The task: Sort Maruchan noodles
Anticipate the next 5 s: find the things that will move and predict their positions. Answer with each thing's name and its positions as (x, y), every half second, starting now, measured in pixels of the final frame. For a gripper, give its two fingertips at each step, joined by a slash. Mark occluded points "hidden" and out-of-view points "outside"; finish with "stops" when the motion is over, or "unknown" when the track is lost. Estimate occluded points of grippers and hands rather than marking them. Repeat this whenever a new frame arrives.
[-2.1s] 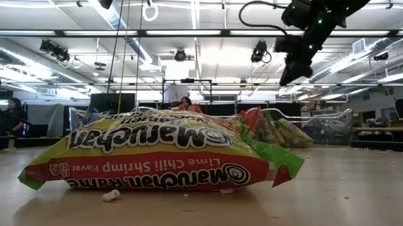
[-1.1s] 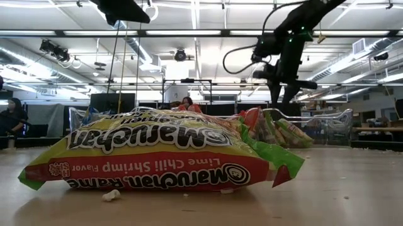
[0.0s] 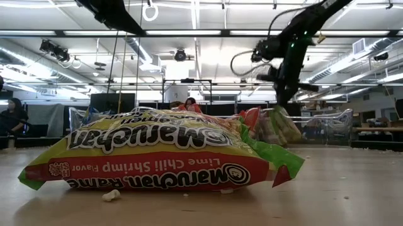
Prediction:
green lime chili shrimp ramen packet: (161, 151) (161, 151) (161, 151) (161, 151) (161, 151) (161, 151) (161, 150) (162, 150) (178, 114) (205, 55) (269, 58)
green lime chili shrimp ramen packet: (284, 126) (286, 129) (291, 132) stops
robot's left gripper: (143, 35)/(143, 35) (144, 33)/(144, 33) (145, 34)/(145, 34) (139, 15)/(139, 14) outside outside outside outside outside outside outside
robot's right gripper: (279, 112)/(279, 112) (277, 111)/(277, 111) (281, 116)/(284, 118) (280, 93)/(284, 95) (249, 24)/(251, 31) (255, 5)/(249, 22) (179, 81)/(170, 68) (155, 154)/(128, 126) (165, 166)/(148, 145) (171, 63)/(171, 63) (253, 32)/(253, 32)

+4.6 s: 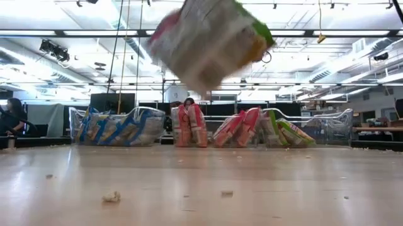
green lime chili shrimp ramen packet: (211, 43) (284, 62) (303, 94) (308, 118) (313, 130) (319, 133) (319, 134) (321, 136) (321, 137) (320, 137) (313, 134)
robot's right gripper: (181, 29)/(181, 29) (271, 44)/(271, 44) (291, 86)/(291, 86) (295, 107)/(295, 106) (297, 116)/(300, 115) (278, 115)/(286, 117) (279, 124)/(283, 124) (278, 114)/(278, 114) (288, 107)/(294, 109) (306, 131)/(313, 129) (299, 115)/(299, 115)

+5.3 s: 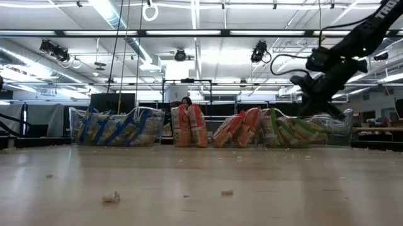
green lime chili shrimp ramen packet: hidden hidden hidden hidden hidden (123, 144) (144, 144) (144, 144) (146, 141) (223, 88) (247, 124)
robot's left gripper: outside outside (56, 8)/(56, 7) outside outside (128, 89)/(127, 89) (74, 53)/(73, 52) outside outside outside outside
robot's right gripper: (294, 119)/(295, 119) (297, 121)/(302, 125) (285, 84)/(290, 87) (259, 38)/(263, 43) (258, 18)/(259, 24) (251, 36)/(250, 40) (195, 97)/(199, 100) (150, 126)/(158, 133) (153, 137)/(154, 138) (219, 70)/(219, 69) (245, 105)/(245, 104)

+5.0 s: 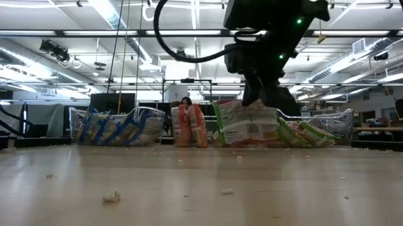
green lime chili shrimp ramen packet: (247, 124) (257, 132) (272, 143) (271, 143) (266, 134) (273, 91) (320, 91) (325, 117) (329, 129) stops
robot's left gripper: outside outside outside outside outside (126, 1)/(127, 1) outside outside outside (154, 17)/(154, 16) (134, 56)/(134, 55)
robot's right gripper: (245, 105)/(245, 104) (271, 130)/(269, 130) (306, 118)/(284, 113) (304, 141)/(285, 122) (297, 158)/(287, 146) (274, 73)/(274, 73) (317, 74)/(317, 74) (323, 105)/(323, 105) (334, 111)/(342, 111) (287, 51)/(289, 56) (277, 18)/(276, 25)

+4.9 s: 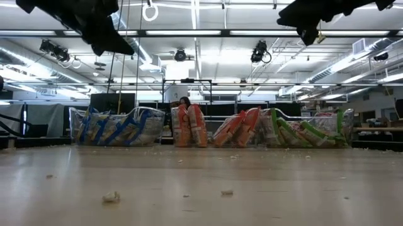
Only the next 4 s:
robot's left gripper: (133, 53)/(133, 53) (126, 51)/(126, 50) (112, 42)/(112, 41) (105, 46)/(104, 45) (101, 57)/(101, 56) (97, 51)/(97, 50) stops
robot's right gripper: (278, 17)/(277, 23) (278, 6)/(275, 11) (297, 31)/(293, 36) (315, 49)/(310, 54) (318, 55)/(314, 59) (318, 60)/(313, 65) stops

